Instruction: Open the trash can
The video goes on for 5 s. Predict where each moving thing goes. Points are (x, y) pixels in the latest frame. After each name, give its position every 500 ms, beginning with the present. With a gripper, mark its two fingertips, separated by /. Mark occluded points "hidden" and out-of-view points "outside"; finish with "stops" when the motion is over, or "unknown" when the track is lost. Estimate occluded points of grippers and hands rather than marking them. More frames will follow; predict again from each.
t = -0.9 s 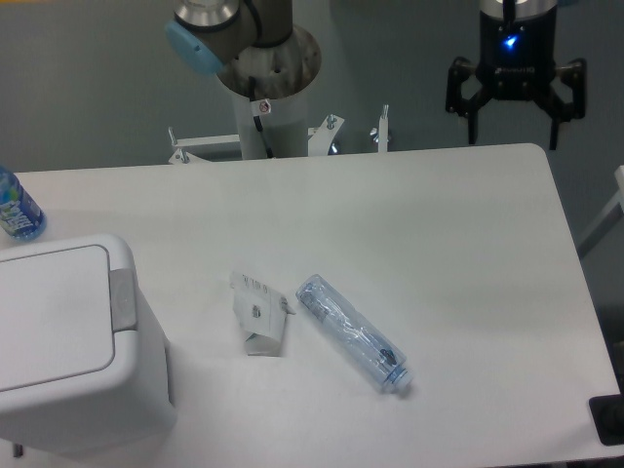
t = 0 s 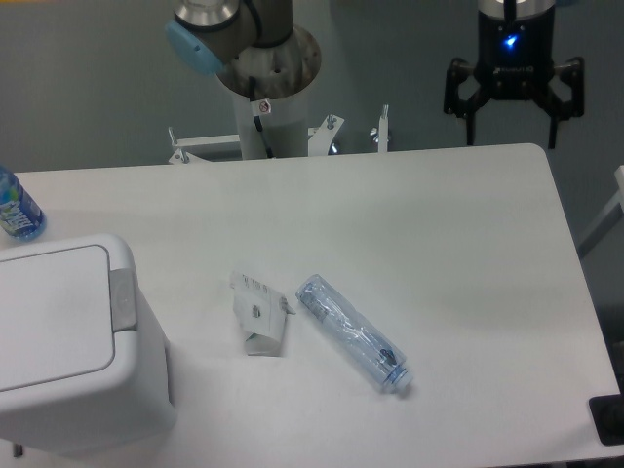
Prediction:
gripper: (550, 144)/(475, 140) (535, 151)/(459, 152) (486, 180)/(411, 184) (396, 234)/(322, 239) (315, 265)/(240, 266) (263, 285)/(186, 280) (225, 301)/(149, 292) (209, 301)/(134, 291) (207, 304)/(132, 294) (210, 307)/(135, 298) (212, 308)/(137, 298)

